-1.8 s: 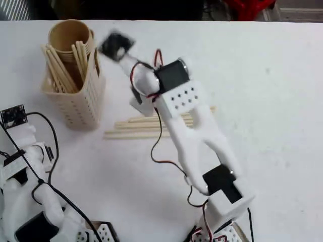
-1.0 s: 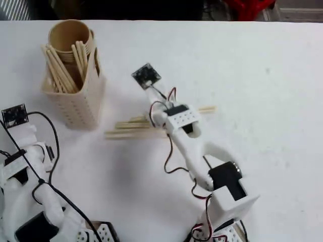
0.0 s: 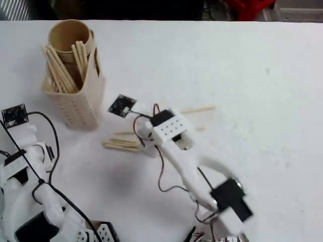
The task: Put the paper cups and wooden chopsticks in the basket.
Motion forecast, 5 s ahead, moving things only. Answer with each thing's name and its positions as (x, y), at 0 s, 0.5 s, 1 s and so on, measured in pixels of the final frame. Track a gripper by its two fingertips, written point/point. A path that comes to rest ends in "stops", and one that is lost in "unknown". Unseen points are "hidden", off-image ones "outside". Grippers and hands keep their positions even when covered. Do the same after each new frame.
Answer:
wooden chopstick: (155, 144) (156, 144) (157, 144) (158, 142) (159, 140) (160, 137) stops
wooden chopstick: (148, 152) (148, 152) (148, 152) (148, 151) (149, 149) (150, 148) (144, 159) (142, 161) (142, 160) (136, 134) (121, 101)
wooden chopstick: (149, 148) (150, 148) (151, 148) (154, 149) (158, 149) (161, 150) (167, 165) (168, 169) stops
wooden chopstick: (156, 151) (157, 151) (158, 151) (160, 151) (163, 152) (167, 153) (172, 170) (173, 173) stops
right gripper: (157, 149)/(160, 142) (157, 152)/(160, 143) (157, 155)/(159, 144) (159, 155)/(161, 145) (162, 155)/(163, 147) (165, 154)/(166, 149) (162, 167)/(164, 158) (159, 169)/(161, 161) (155, 167)/(157, 162) (150, 146)/(153, 142) (135, 119)/(140, 114)

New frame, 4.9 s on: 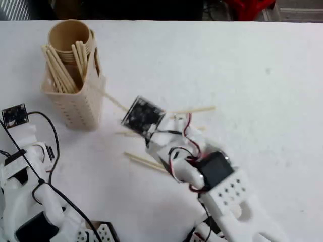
wooden chopstick: (130, 112) (85, 57) (60, 45) (59, 57) (63, 71) stops
wooden chopstick: (168, 169) (168, 169) (168, 169) (168, 169) (168, 169) (168, 169) (168, 169) (168, 169) (168, 170) (168, 168) (165, 152)
wooden chopstick: (173, 173) (173, 173) (173, 173) (173, 173) (173, 173) (173, 173) (173, 173) (173, 173) (173, 173) (173, 172) (171, 159)
right gripper: (145, 130)/(149, 125) (94, 75)/(100, 69) (61, 53)/(67, 48) (55, 46)/(62, 40) (67, 52)/(76, 44) (128, 111)/(135, 104) (158, 159)/(162, 152) (165, 167)/(169, 156) (164, 170)/(167, 160) (161, 170)/(164, 164) (160, 154)/(163, 148)

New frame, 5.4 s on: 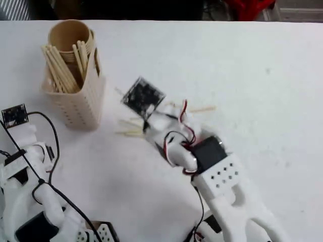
wooden chopstick: (173, 113) (173, 113) (173, 113) (173, 113) (173, 113) (173, 113) (173, 113) (173, 113) (172, 124) (173, 137) (174, 137)
wooden chopstick: (159, 131) (159, 131) (159, 131) (159, 131) (159, 131) (159, 131) (159, 131) (159, 131) (159, 133) (159, 138) (159, 138)
wooden chopstick: (162, 136) (162, 136) (162, 136) (162, 136) (162, 136) (162, 136) (162, 136) (162, 136) (163, 136) (158, 149) (158, 149)
wooden chopstick: (154, 124) (111, 83) (68, 42) (51, 40) (53, 64) (55, 83) stops
wooden chopstick: (160, 131) (116, 90) (72, 49) (58, 42) (64, 58) (69, 71) stops
right gripper: (148, 124)/(152, 118) (98, 72)/(103, 69) (48, 21)/(54, 20) (48, 23)/(54, 22) (83, 63)/(89, 58) (118, 100)/(124, 94) (160, 129)/(165, 123) (172, 120)/(176, 116) (171, 125)/(175, 122) (161, 141)/(165, 136) (157, 154)/(160, 148)

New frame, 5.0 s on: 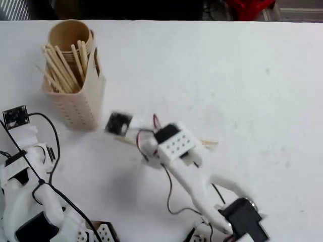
wooden chopstick: (158, 149) (158, 149) (158, 150) (151, 137) (113, 95) (57, 39) (43, 40) (62, 70) stops
right gripper: (157, 154)/(160, 148) (163, 157)/(166, 146) (160, 155)/(162, 147) (148, 138)/(152, 133) (105, 90)/(109, 86) (44, 27)/(49, 22) (29, 27)/(35, 22) (31, 30)/(44, 12) (88, 75)/(93, 71) (155, 140)/(158, 135) (165, 150)/(167, 141)

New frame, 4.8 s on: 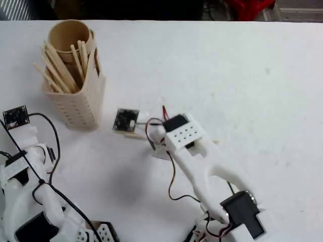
wooden chopstick: (170, 141) (170, 141) (170, 143) (170, 143) (170, 143) (170, 148) (167, 141) (130, 92) (74, 47) (51, 36) (66, 61)
right gripper: (164, 149)/(166, 143) (166, 152)/(168, 139) (162, 157)/(164, 144) (161, 160)/(162, 149) (163, 156)/(165, 143) (164, 153)/(165, 145) (162, 142)/(164, 137) (125, 91)/(129, 86) (61, 35)/(67, 31) (35, 19)/(41, 14) (57, 46)/(66, 39)

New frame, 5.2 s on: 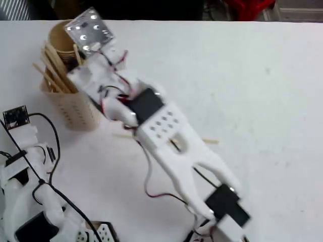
wooden chopstick: (174, 136) (174, 136) (174, 136) (172, 140) (169, 144) (159, 125) (125, 93) (72, 71) (59, 67) (61, 71) (64, 74)
wooden chopstick: (158, 140) (158, 140) (158, 140) (158, 142) (157, 138) (146, 118) (111, 83) (57, 60) (45, 56) (54, 66) (62, 74)
right gripper: (72, 64)/(82, 55) (147, 129)/(153, 122) (167, 150)/(172, 132) (167, 149)/(170, 133) (165, 145)/(167, 139) (149, 124)/(153, 119) (102, 82)/(107, 76) (33, 46)/(39, 39) (10, 36)/(16, 29) (14, 33)/(21, 24) (18, 32)/(26, 20)

